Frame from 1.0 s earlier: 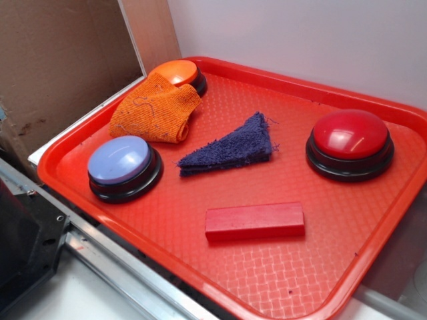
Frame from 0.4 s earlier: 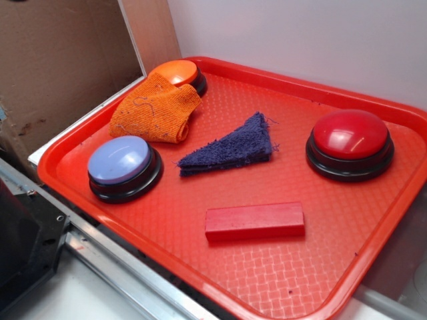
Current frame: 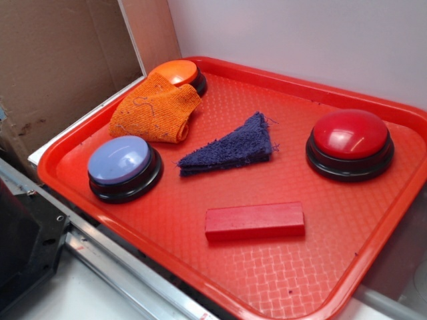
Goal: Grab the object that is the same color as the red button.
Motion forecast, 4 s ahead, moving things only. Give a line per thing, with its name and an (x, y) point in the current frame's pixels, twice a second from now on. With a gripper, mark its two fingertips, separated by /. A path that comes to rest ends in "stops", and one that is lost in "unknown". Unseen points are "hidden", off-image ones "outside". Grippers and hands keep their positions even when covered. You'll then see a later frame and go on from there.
red rectangular block: (255, 222) (255, 222) (255, 222) (255, 222) (255, 222) (255, 222) (256, 218) (225, 182) (139, 40)
robot's right gripper: outside (193, 22)/(212, 50) (225, 82)/(240, 129) (205, 149)/(208, 198) (214, 176)/(221, 215) (231, 211)/(236, 254) (230, 219)/(238, 251) (202, 175)/(219, 201) (113, 47)/(143, 51)

